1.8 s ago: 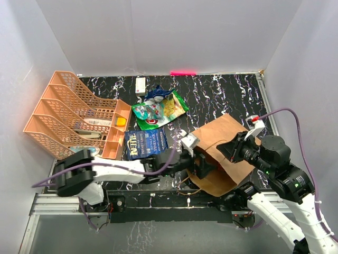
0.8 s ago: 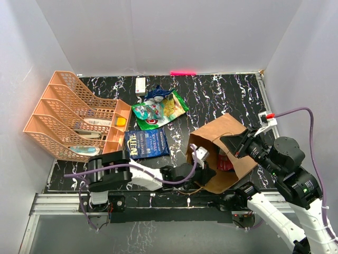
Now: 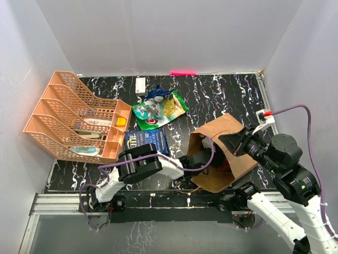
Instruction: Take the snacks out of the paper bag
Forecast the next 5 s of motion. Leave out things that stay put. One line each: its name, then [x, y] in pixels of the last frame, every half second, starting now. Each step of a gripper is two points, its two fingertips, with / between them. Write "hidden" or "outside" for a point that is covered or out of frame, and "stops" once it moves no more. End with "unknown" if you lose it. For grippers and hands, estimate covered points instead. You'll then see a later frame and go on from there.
brown paper bag: [222, 152] [223, 146] [227, 144] [228, 144] [229, 146] stops
small red snack packet: [224, 160] hidden [226, 155] [228, 154] [227, 157] [224, 159] hidden [218, 158] stops
robot's left gripper: [218, 150]/[224, 152] [221, 142]/[234, 146] [225, 144]/[225, 144] [225, 144]/[225, 144] [225, 155]/[225, 155] [215, 144]/[215, 144] [214, 155]/[214, 155] [207, 158]/[214, 163] [208, 156]/[214, 157] [213, 163]/[215, 163] [209, 165]/[217, 164]
robot's right gripper: [219, 135]/[219, 135] [219, 135]/[219, 135] [223, 136]/[224, 136] [233, 139]/[233, 139] [242, 150]/[243, 150] [238, 152]/[238, 152] [223, 156]/[223, 156] [220, 165]/[220, 165] [223, 153]/[223, 153] [221, 146]/[221, 146] [220, 144]/[221, 144]

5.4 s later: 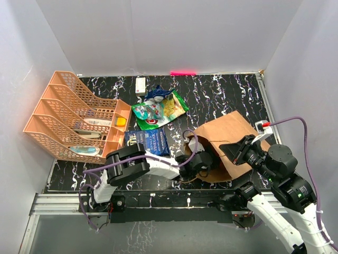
small red snack packet: [218, 161] [218, 158] [217, 155] [190, 155] [159, 145] [153, 135] [149, 137] stops
blue snack bag with white label: hidden hidden hidden [231, 152] [231, 152] [231, 153] [231, 153] [231, 153] [231, 155] [231, 159] [231, 160]
robot's left gripper: [213, 160]/[218, 158] [217, 152]/[217, 152] [214, 151]/[214, 151] [188, 154]/[188, 154] [158, 143]/[158, 143] [148, 130]/[148, 130] [140, 137]/[151, 132] [137, 133]/[150, 129] [158, 137]/[169, 136] [188, 160]/[196, 167] [212, 174]/[215, 178]
robot's right gripper: [220, 144]/[220, 144] [220, 144]/[220, 144] [224, 141]/[224, 141] [231, 140]/[231, 140] [231, 141]/[232, 140] [230, 141]/[230, 141] [229, 141]/[229, 141] [229, 142]/[229, 142] [230, 145]/[230, 145] [221, 162]/[221, 162] [225, 155]/[226, 155]

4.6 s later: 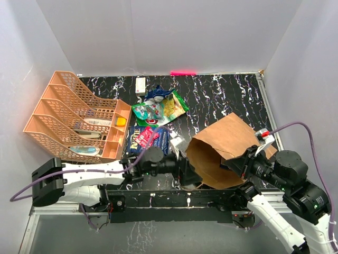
blue snack bag with white label: [231, 160] [231, 160] [231, 160] [230, 160] hidden hidden [231, 159] [229, 163] [213, 160] [187, 151] [161, 141]
robot's left gripper: [195, 169]/[202, 178] [214, 174]/[216, 176] [220, 170]/[220, 171] [220, 157]/[224, 161] [221, 144]/[233, 151] [225, 146]/[226, 146] [224, 150]/[224, 150] [220, 156]/[220, 156] [202, 158]/[202, 158] [169, 151]/[169, 151] [143, 138]/[143, 138]
robot's right gripper: [224, 160]/[225, 160] [225, 153]/[225, 153] [223, 147]/[224, 147] [221, 145]/[221, 145] [220, 145]/[220, 145] [221, 145]/[222, 145] [226, 146]/[226, 146] [227, 144]/[227, 144] [228, 142]/[229, 142] stops

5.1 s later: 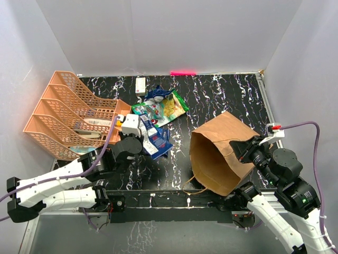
brown paper bag: [224, 153] [224, 153] [224, 153] [225, 154] [229, 154] [233, 154] [232, 154] [231, 155] [231, 155] [225, 156] [223, 154]
blue snack bag with white label: [154, 138] [153, 134] [151, 136] [147, 139] stops
robot's left gripper: [143, 135]/[143, 135] [149, 127]/[149, 127] [140, 134]/[146, 132] [139, 136]/[153, 130] [161, 138]/[171, 137] [174, 146]/[177, 152] [197, 172]/[199, 187] [203, 171]/[207, 176] [204, 174]/[207, 178] [212, 172]/[216, 176] [215, 169]/[219, 173]
robot's right gripper: [231, 140]/[231, 140] [229, 140]/[230, 140] [229, 140]/[229, 140] [229, 140]/[229, 140] [245, 140]/[245, 140] [245, 151]/[245, 151] [241, 148]/[241, 148] [228, 141]/[228, 141] [220, 138]/[220, 138] [212, 133]/[212, 133] [213, 133]/[213, 133]

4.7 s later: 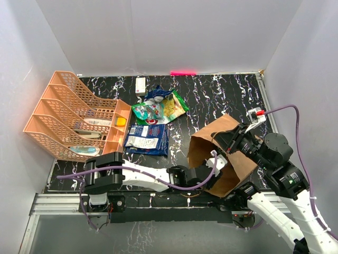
yellow-green candy bag: [224, 150] hidden hidden hidden hidden hidden [200, 158] [159, 164] [132, 177] stops
robot's left gripper: [216, 172]/[219, 176] [212, 163]/[217, 167] [211, 143]/[224, 153] [217, 140]/[226, 148] [216, 148]/[218, 149] [207, 162]/[209, 164] [186, 157]/[188, 159] [152, 134]/[153, 135] [151, 126]/[151, 126] [141, 142]/[159, 145] [174, 159]/[185, 164]
robot's right gripper: [211, 133]/[212, 133] [213, 133]/[214, 133] [217, 132]/[217, 132] [216, 133]/[216, 133] [221, 134]/[221, 134] [225, 134]/[225, 134] [229, 137]/[229, 137] [236, 139]/[236, 139] [234, 140]/[234, 140] [234, 140]/[234, 140] [227, 136]/[227, 136]

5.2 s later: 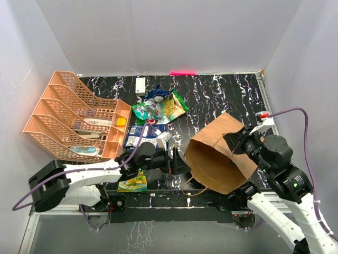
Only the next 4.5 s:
brown paper bag: [222, 154] [222, 146] [225, 137] [219, 143] [218, 147] [224, 149] stops
robot's left gripper: [180, 166]/[190, 169] [197, 155]/[206, 155] [190, 157]/[200, 156] [171, 164]/[182, 166] [168, 160]/[180, 163] [172, 157]/[182, 162] [177, 157]/[184, 164] [199, 171]/[205, 184] [219, 168]/[222, 172] [226, 165]/[228, 167]
robot's right gripper: [223, 133]/[224, 133] [232, 122]/[233, 122] [235, 105]/[236, 105] [197, 149]/[197, 149] [204, 134]/[205, 134] [219, 137]/[219, 136] [234, 148]/[234, 148] [226, 143]/[227, 143] [221, 137]/[222, 137] [220, 137]/[220, 137]

